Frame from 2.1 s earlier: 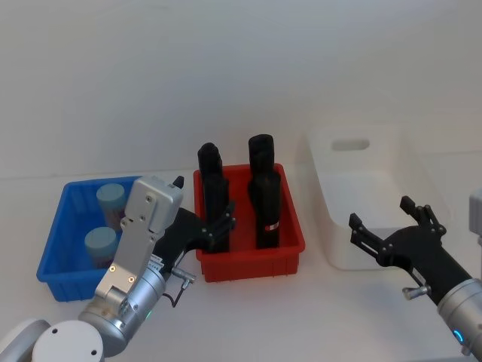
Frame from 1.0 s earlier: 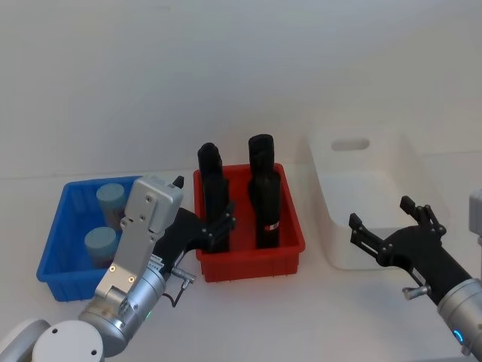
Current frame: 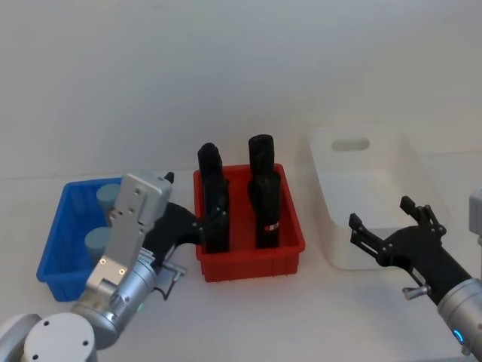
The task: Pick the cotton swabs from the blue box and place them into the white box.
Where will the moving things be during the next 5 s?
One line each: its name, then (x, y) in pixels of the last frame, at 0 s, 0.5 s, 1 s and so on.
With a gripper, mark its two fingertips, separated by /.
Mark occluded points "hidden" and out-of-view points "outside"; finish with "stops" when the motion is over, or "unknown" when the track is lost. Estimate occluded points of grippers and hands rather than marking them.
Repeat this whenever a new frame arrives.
cotton swab jar with blue lid: (102, 249) hidden (102, 249) (102, 249) (102, 249) (103, 248) (108, 242) (116, 219) (134, 200) (170, 190) (198, 187)
robot's left gripper: (168, 179)/(217, 200) (137, 180)/(185, 196) (96, 196)/(142, 205) (80, 216)/(125, 222) (79, 229)/(123, 233) (84, 234)/(121, 237) (90, 229)/(119, 232) (93, 199)/(123, 205) (115, 176)/(145, 185) (154, 162)/(181, 175) (193, 156)/(219, 173)

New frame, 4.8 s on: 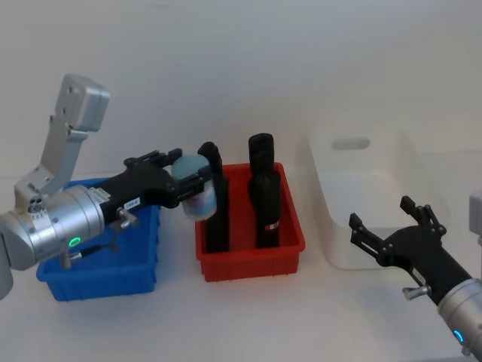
cotton swab jar with blue lid: (194, 187) (204, 187) (214, 187) (224, 187) (224, 187) (224, 187) (224, 187) (228, 182) (233, 177) (279, 167) (336, 156)
robot's left gripper: (182, 157)/(207, 173) (203, 155)/(228, 173) (209, 154)/(234, 173) (211, 154)/(236, 173) (212, 154)/(236, 173) (212, 154)/(236, 173) (212, 154)/(236, 173) (211, 153)/(236, 173) (205, 150)/(241, 178) stops
robot's right gripper: (353, 219)/(402, 201) (346, 219)/(395, 200) (313, 226)/(357, 198) (263, 244)/(300, 203) (231, 248)/(264, 201) (223, 234)/(256, 188) (216, 219)/(247, 179) (211, 204)/(233, 179) (216, 198)/(238, 173) (255, 178)/(280, 158) (319, 159)/(347, 145)

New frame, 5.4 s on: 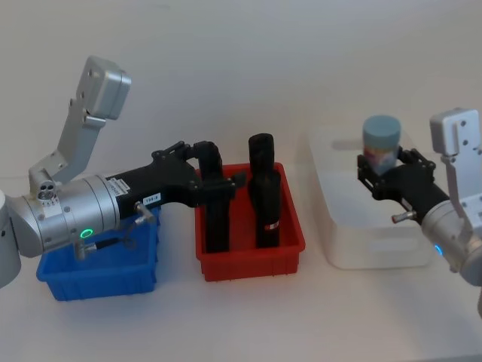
cotton swab jar with blue lid: (381, 146) (383, 161) (385, 179) (384, 218) (383, 234) stops
robot's left gripper: (205, 150)/(241, 178) (205, 150)/(241, 178) (205, 150)/(241, 178) (205, 150)/(241, 178) (205, 150)/(241, 178) (205, 152)/(241, 180) (198, 161)/(238, 189) (190, 171)/(234, 197) (183, 180)/(231, 204) (180, 184)/(229, 206) (180, 183)/(229, 206)
robot's right gripper: (363, 160)/(392, 149) (375, 177)/(402, 168) (367, 186)/(397, 176) (362, 186)/(403, 172) (373, 160)/(418, 148) (379, 152)/(426, 139) (373, 172)/(420, 159) (364, 195)/(412, 180) (354, 216)/(403, 198) stops

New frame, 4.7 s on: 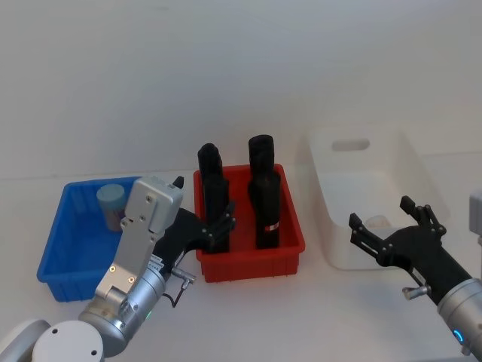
black folded umbrella: (267, 210) (267, 210) (267, 210) (267, 210) (267, 210) (267, 210) (267, 210) (265, 209) (264, 204) (264, 191) (287, 176)
robot's right gripper: (353, 219)/(402, 201) (353, 219)/(402, 201) (353, 219)/(402, 201) (353, 220)/(400, 202) (334, 218)/(377, 198) (292, 213)/(327, 189) (258, 210)/(289, 184) (248, 207)/(275, 182) (253, 198)/(269, 184) (255, 181)/(268, 169) (265, 151)/(281, 138)

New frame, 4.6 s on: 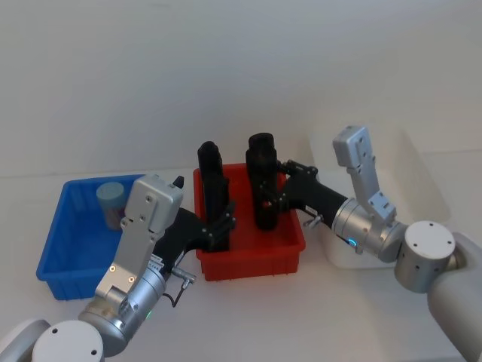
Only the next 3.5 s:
black folded umbrella: (264, 189) (293, 173) (323, 158) (352, 143) (358, 173) (352, 207) (346, 216) (345, 215)
robot's right gripper: (255, 174)/(269, 162) (269, 145)/(286, 132) (310, 124)/(330, 113) (344, 128)/(365, 120) (348, 155)/(368, 148) (344, 172)/(371, 162) (339, 176)/(381, 160) (339, 175)/(381, 159)

